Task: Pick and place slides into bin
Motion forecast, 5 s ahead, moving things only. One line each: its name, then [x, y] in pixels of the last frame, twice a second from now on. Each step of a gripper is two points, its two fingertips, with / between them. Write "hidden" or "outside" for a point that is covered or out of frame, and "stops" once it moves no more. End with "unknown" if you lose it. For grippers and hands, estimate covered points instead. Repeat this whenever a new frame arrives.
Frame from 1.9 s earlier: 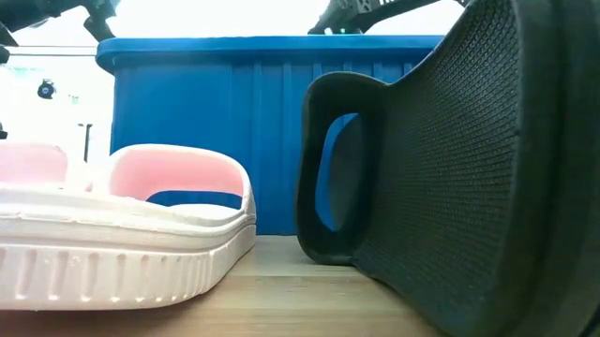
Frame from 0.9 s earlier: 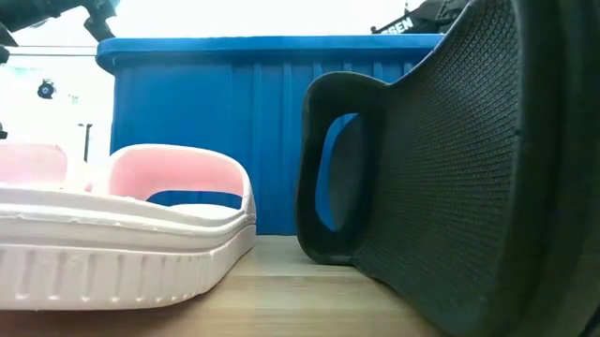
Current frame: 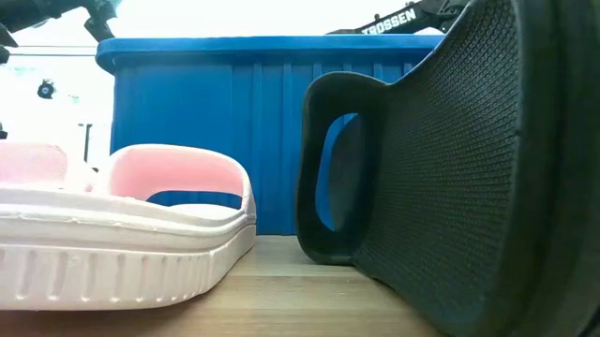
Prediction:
black slide sandal: [464, 173] [464, 173] [464, 173] [464, 173] [464, 173] [477, 188] [459, 157] [416, 84] hidden hidden hidden
right gripper: [302, 180]/[330, 180] [302, 105]/[328, 105] outside outside [293, 73]/[314, 74] [316, 105]/[347, 114] [362, 121]/[385, 130] outside outside outside [349, 105]/[360, 105]

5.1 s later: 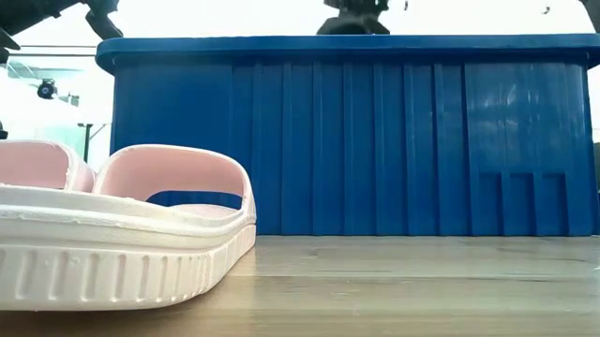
right gripper: [349, 105]/[360, 105] [371, 126]/[382, 126] [396, 147]/[407, 147] [397, 165]/[416, 165] [397, 151]/[424, 151] [379, 107]/[406, 107] outside outside outside outside outside

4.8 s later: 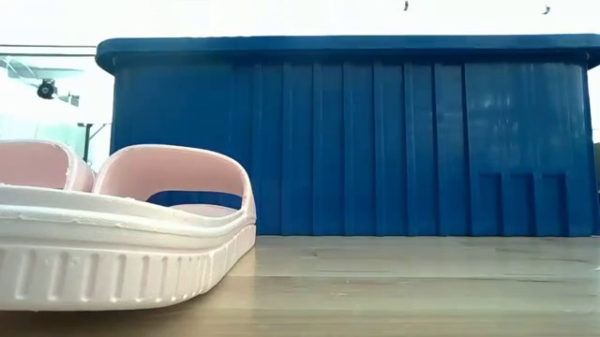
pink slide sandal: [39, 192] [40, 193] [42, 196] [48, 191] [49, 192] [51, 193] [51, 189] [37, 131] hidden [316, 15] hidden
left gripper: outside outside [0, 187]/[7, 180] [0, 164]/[17, 165] outside [9, 148]/[43, 163] [30, 187]/[49, 183] [5, 80]/[21, 80] outside outside [285, 90]/[295, 90]

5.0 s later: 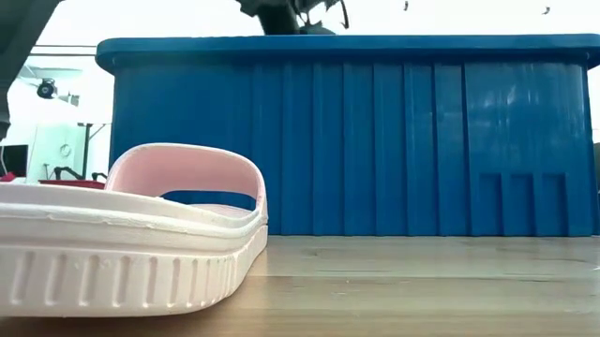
left gripper: [283, 86]/[293, 86] [309, 136]/[320, 136] [307, 166]/[317, 166] [296, 177]/[307, 177] [286, 179]/[303, 179] [287, 174]/[314, 174] [286, 169]/[315, 169] [286, 164]/[316, 164] [278, 85]/[321, 84] outside [204, 54]/[234, 69]

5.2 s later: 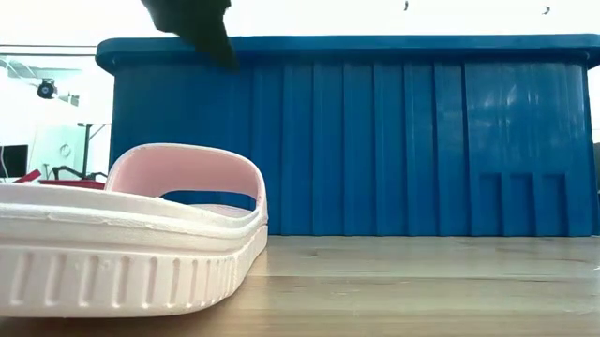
pink slide sandal: [132, 235] [137, 188] [142, 141] [145, 112] hidden [318, 18] hidden hidden hidden hidden hidden
left gripper: [204, 54]/[234, 69] [198, 59]/[224, 67] [191, 63]/[213, 65] [187, 66]/[206, 64] outside [293, 58]/[305, 56] [314, 116]/[325, 116] [324, 136]/[335, 136] [319, 149]/[330, 149] [308, 159]/[331, 159] [309, 136]/[337, 136]

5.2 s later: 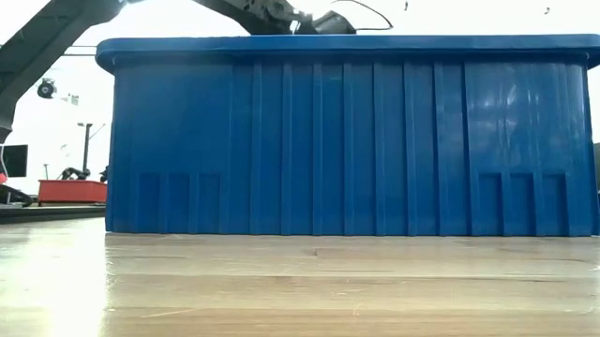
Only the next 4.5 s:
left gripper: [311, 124]/[339, 124] [305, 48]/[325, 51] outside outside outside outside outside outside outside outside

